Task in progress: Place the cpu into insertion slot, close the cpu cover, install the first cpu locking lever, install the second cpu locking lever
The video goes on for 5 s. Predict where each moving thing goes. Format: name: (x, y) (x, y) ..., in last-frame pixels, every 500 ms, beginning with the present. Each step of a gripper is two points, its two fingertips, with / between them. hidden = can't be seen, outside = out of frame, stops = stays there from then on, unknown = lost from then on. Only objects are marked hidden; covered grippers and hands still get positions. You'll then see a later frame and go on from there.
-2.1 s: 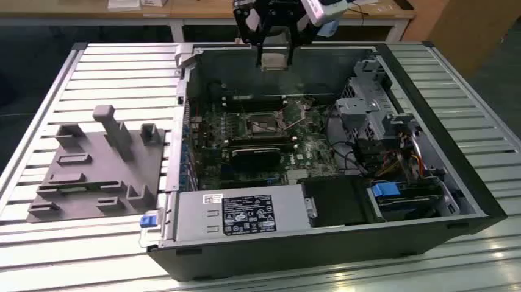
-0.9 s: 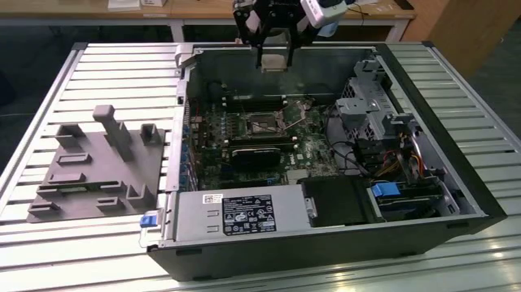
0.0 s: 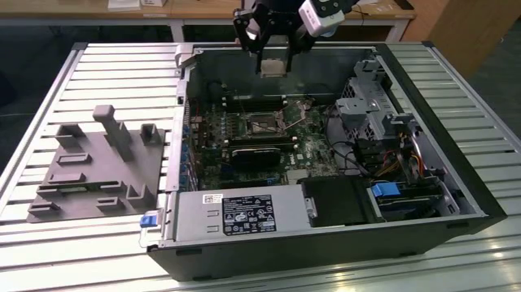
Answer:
square silver CPU: (273, 68) (273, 73) (273, 77) (272, 80) (272, 82) (272, 85) (272, 87) (272, 89) stops
gripper: (284, 76)/(261, 76) (284, 80)/(261, 80) (283, 83)/(261, 84) (283, 87)/(261, 87) (284, 90)/(261, 89) (284, 93)/(261, 90) (284, 95)/(262, 91) (285, 97)/(263, 92) (285, 98)/(264, 92) stops

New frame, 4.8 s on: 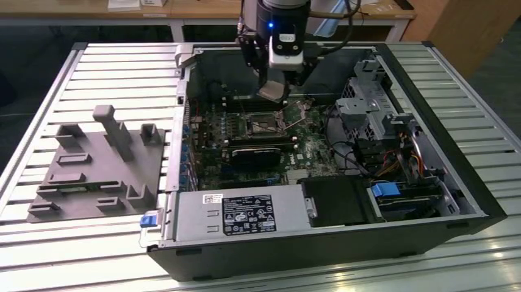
gripper: (285, 100)/(265, 92) (285, 102)/(266, 92) (285, 103)/(267, 92) (285, 104)/(268, 92) (285, 105)/(270, 93) (284, 107)/(271, 93) (284, 108)/(272, 95) (283, 110)/(273, 96) (282, 112)/(274, 97) stops

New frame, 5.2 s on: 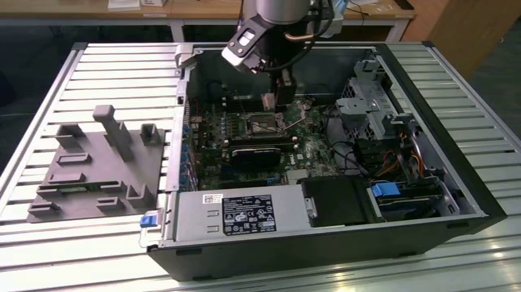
square silver CPU: (273, 101) (273, 102) (272, 103) (271, 104) (271, 107) (270, 109) (270, 111) (269, 113) stops
gripper: (280, 116)/(277, 100) (280, 117)/(278, 102) (278, 118)/(276, 103) (277, 120)/(275, 104) (277, 121)/(274, 106) (276, 123)/(273, 108) (277, 125)/(272, 110) (276, 126)/(271, 111) stops

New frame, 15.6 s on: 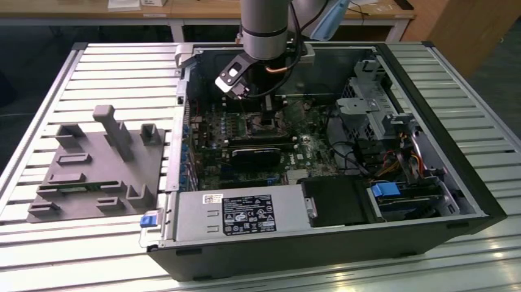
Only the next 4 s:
gripper: (267, 128)/(266, 121) (267, 126)/(267, 124) (267, 124)/(267, 124) (267, 122)/(267, 122) (267, 118)/(267, 118) (268, 113)/(268, 113) stops

